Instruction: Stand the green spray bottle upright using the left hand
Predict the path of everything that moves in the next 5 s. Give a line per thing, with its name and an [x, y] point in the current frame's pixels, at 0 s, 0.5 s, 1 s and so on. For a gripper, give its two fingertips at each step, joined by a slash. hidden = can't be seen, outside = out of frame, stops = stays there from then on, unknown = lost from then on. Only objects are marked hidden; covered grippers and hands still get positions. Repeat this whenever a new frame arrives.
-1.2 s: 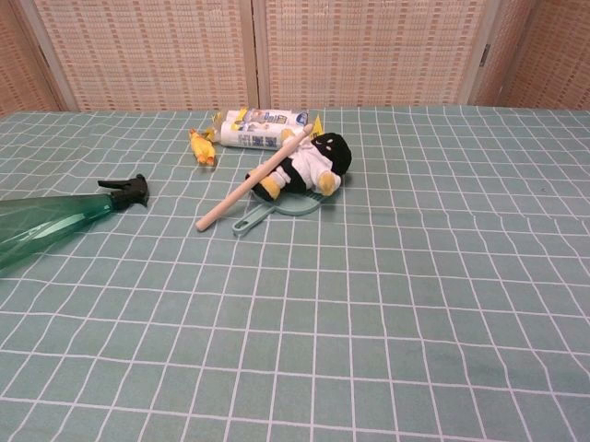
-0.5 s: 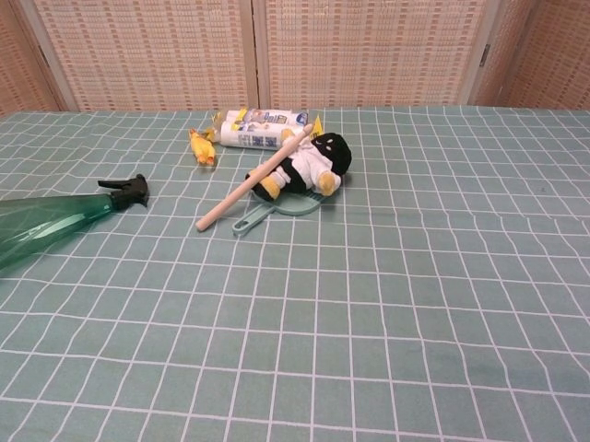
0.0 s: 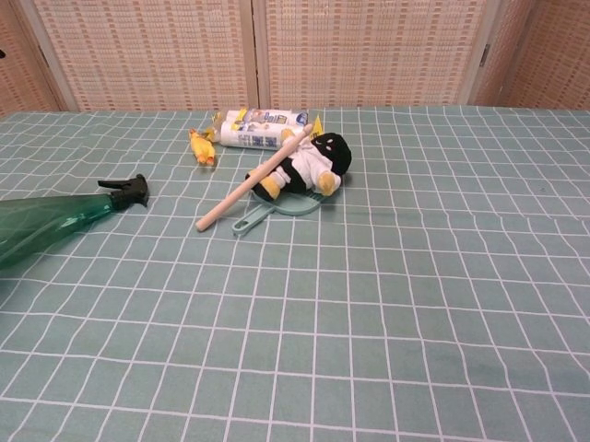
green spray bottle: [52, 222] [52, 222] [52, 222] [52, 222] [52, 222] [52, 222] [51, 222] [46, 217] [25, 179] [5, 138] [23, 112]
left gripper: [4, 54]/[0, 152] [3, 78]/[2, 177] [99, 93]/[61, 175] [142, 121]/[98, 198] [159, 131]/[113, 206] [145, 142]/[103, 213] [137, 164]/[101, 224] [120, 169]/[100, 203] [100, 124]/[87, 155] outside outside

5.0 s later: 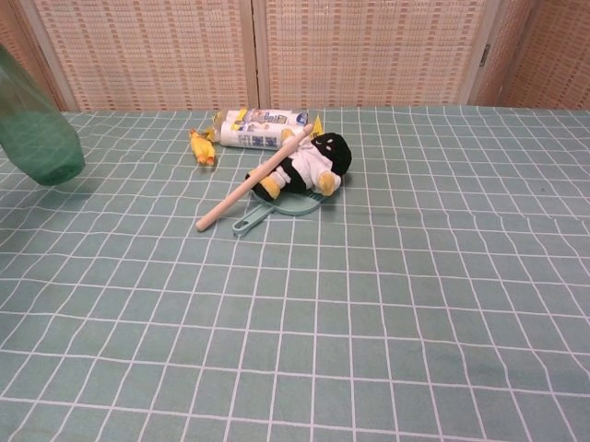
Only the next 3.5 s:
green spray bottle: [23, 112] [39, 110] [49, 119] stops
left gripper: outside [11, 43]/[25, 50] [29, 57]/[47, 71] [31, 56]/[48, 74] [24, 60]/[42, 75] [22, 60]/[46, 82] [13, 62]/[49, 101] [6, 64]/[42, 117]

